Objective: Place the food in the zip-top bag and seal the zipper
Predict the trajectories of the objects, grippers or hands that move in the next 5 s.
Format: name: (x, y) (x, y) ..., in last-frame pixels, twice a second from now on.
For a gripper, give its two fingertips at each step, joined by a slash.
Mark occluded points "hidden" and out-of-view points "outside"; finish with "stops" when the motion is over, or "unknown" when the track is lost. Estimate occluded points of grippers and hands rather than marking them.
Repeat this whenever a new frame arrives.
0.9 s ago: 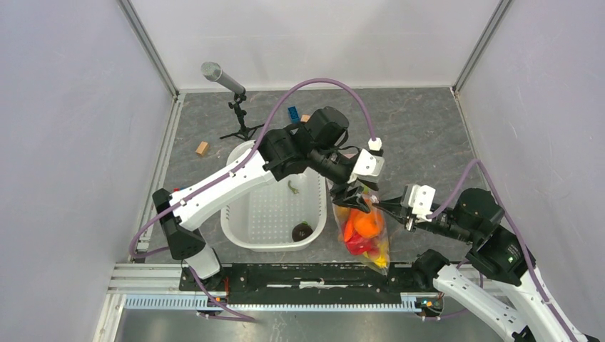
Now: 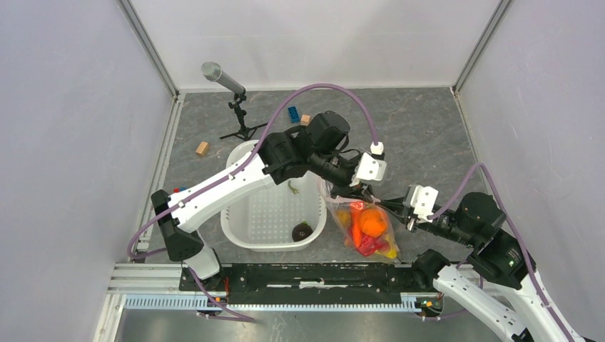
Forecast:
clear zip-top bag of toy food: (363, 226) (363, 225) (351, 219) (358, 215) (370, 209) (375, 202) (378, 163) (362, 165) (351, 191) stops
robot's left gripper: (373, 198)/(372, 200) (358, 196)/(358, 198) (362, 193)/(362, 195) (358, 195)/(358, 196) (324, 197)/(324, 199) (311, 179)/(317, 202) (287, 164)/(305, 190) (275, 160)/(297, 182) (276, 158)/(298, 179) (274, 162)/(297, 178) (259, 168)/(285, 178)
robot's right gripper: (375, 201)/(375, 201) (372, 203)/(373, 200) (363, 199)/(364, 194) (373, 190)/(373, 190) (405, 176)/(405, 176) (407, 170)/(407, 170) (397, 125)/(397, 125) (371, 192)/(373, 189) (362, 197)/(376, 178) (348, 184)/(366, 175) (366, 169)/(391, 160)

